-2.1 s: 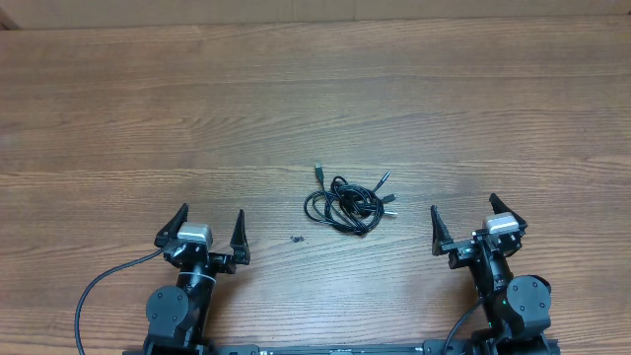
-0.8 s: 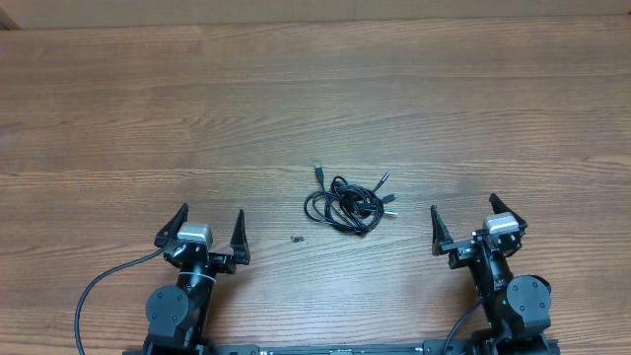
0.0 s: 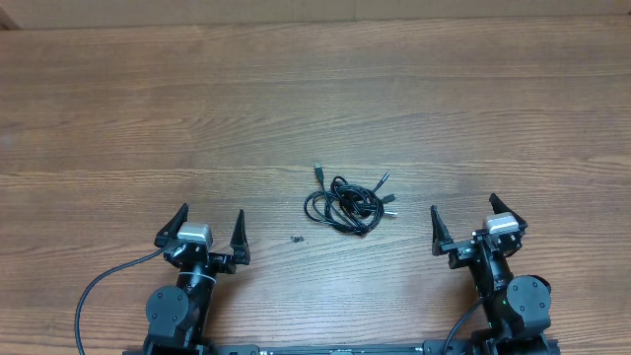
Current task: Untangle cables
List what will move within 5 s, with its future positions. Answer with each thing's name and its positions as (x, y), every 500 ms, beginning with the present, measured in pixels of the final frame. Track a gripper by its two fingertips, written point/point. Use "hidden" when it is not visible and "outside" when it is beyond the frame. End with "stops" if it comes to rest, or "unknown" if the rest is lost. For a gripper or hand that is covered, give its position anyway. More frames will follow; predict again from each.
robot's left gripper: (188, 205)/(241, 211) (189, 205)/(241, 211) (188, 210)/(241, 216) (186, 213)/(240, 220) (183, 205)/(238, 212) (188, 187)/(242, 194) (192, 187)/(245, 193) (195, 186)/(247, 192) (200, 185)/(250, 192) stops

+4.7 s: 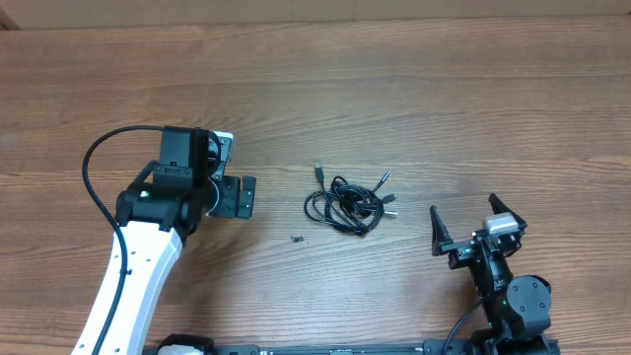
robot's left gripper: (200, 185)/(250, 191) (200, 182)/(250, 189) (200, 181)/(250, 188) (203, 182)/(252, 189) (213, 187)/(261, 195) (216, 191)/(263, 199) (217, 191)/(264, 200) (218, 191)/(265, 199) (221, 188)/(267, 196) stops

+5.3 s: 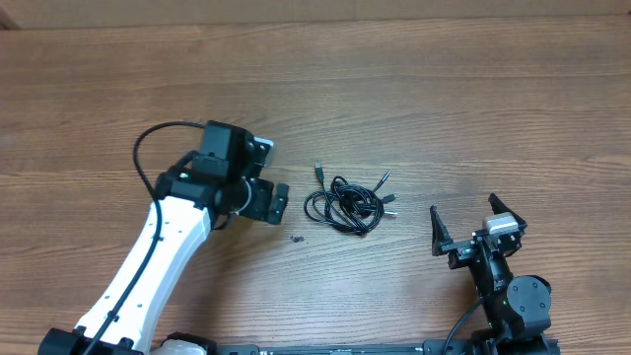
tangled black cable bundle: (348, 204) (348, 204) (348, 204) (348, 204) (348, 204) (348, 205) (349, 206) (346, 202) (334, 198) (326, 203) (334, 199)
robot's left gripper: (240, 190)/(285, 202) (284, 192)/(324, 207) (297, 200)/(335, 215) (295, 199)/(329, 212) (293, 201)/(327, 212) (305, 203)/(317, 207) (311, 206)/(311, 206) (314, 196)/(314, 196) (308, 189)/(308, 189) (299, 194)/(299, 194) (310, 190)/(310, 190)
robot's right gripper: (434, 209)/(487, 196) (434, 209)/(487, 196) (434, 209)/(487, 196) (434, 209)/(487, 196) (434, 209)/(487, 196) (434, 209)/(487, 196) (434, 209)/(487, 196) (434, 209)/(487, 196) (434, 209)/(487, 196) (434, 209)/(487, 196) (423, 221)/(470, 203)

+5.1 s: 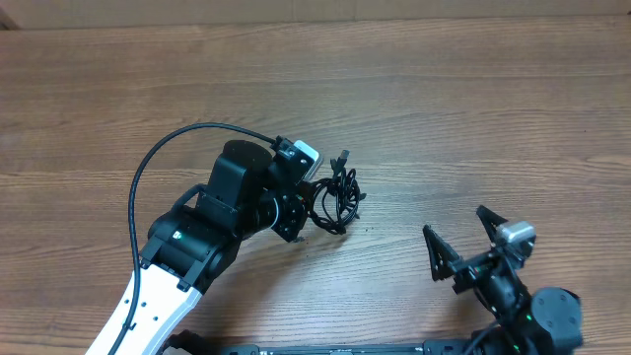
tangled black cable bundle: (336, 198) (355, 203) (361, 220) (353, 226) (352, 229) (347, 231) (346, 227) (347, 215) (355, 189) (354, 187) (351, 194)
robot's left gripper: (313, 189)/(313, 189) (330, 192)/(330, 192) (336, 205)/(336, 206) (320, 208)/(320, 208) (322, 212)/(322, 212) (321, 208)/(321, 208) (311, 189)/(322, 217) (303, 181)/(325, 229) (295, 187)/(321, 231) (286, 181)/(316, 222) (304, 182)/(326, 231)
robot's right gripper: (427, 228)/(475, 209) (410, 250)/(450, 211) (403, 255)/(439, 214) (386, 242)/(415, 203) (374, 243)/(387, 206) (377, 229)/(378, 227) (377, 229)/(377, 229) (380, 213)/(380, 213) (385, 192)/(385, 192) (383, 193)/(383, 193) (382, 197)/(382, 196)

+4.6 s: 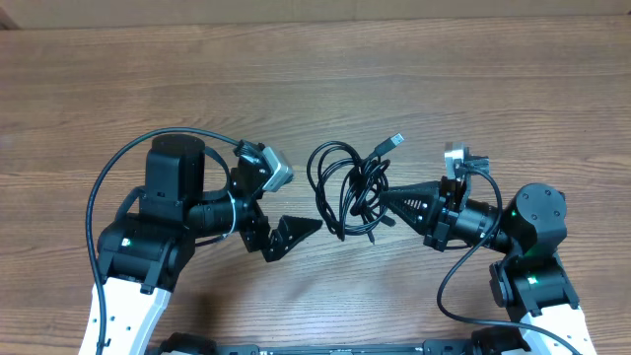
tangled black cable bundle: (353, 188) (351, 195) (348, 206) (349, 206) (348, 205) (328, 186) (307, 157) (294, 131) (295, 148) (318, 162) (334, 172)
robot's left gripper: (293, 180)/(321, 224) (304, 181)/(326, 230) (315, 175)/(331, 227) (327, 182)/(332, 209) (331, 195)/(331, 196) (320, 187)/(320, 187) (284, 160)/(285, 160) (275, 141)/(275, 141) (276, 156)/(276, 156) (304, 173)/(304, 173) (321, 185)/(321, 184)
robot's right gripper: (383, 193)/(383, 193) (381, 199)/(381, 198) (379, 206)/(379, 206) (379, 211)/(379, 211) (378, 215)/(379, 208) (375, 214)/(387, 187) (377, 200)/(393, 181) (377, 202)/(392, 182) (374, 217)/(387, 186) (344, 221)/(358, 185) (336, 202)/(346, 181)

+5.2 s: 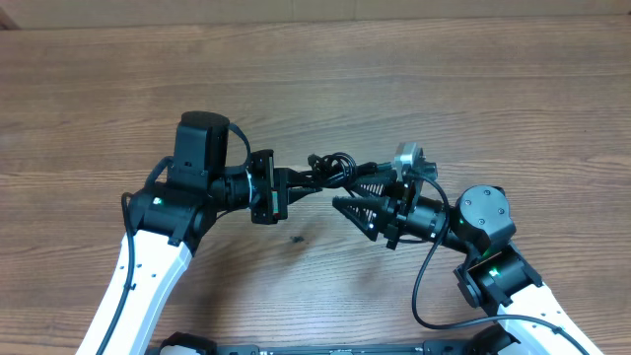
tangled black cable bundle: (334, 172) (335, 172) (335, 172) (319, 164) (298, 153) (288, 151) (281, 138) (320, 163) (323, 183) (325, 203) (328, 205)
robot's left gripper: (321, 185)/(321, 184) (323, 187)/(323, 186) (324, 187)/(324, 187) (302, 172)/(302, 171) (279, 161)/(279, 161) (271, 156)/(271, 156) (269, 144)/(269, 144) (305, 161)/(305, 161) (309, 186)/(309, 186) (313, 197)/(313, 198) (311, 189)/(315, 200)
robot's right gripper: (336, 199)/(345, 182) (339, 192)/(345, 181) (339, 189)/(339, 189) (339, 194)/(339, 194) (338, 200)/(338, 200) (332, 213)/(342, 192) (332, 213)/(342, 192) (333, 213)/(345, 192) (338, 213)/(357, 185) (339, 213)/(352, 187) (345, 203)/(345, 203)

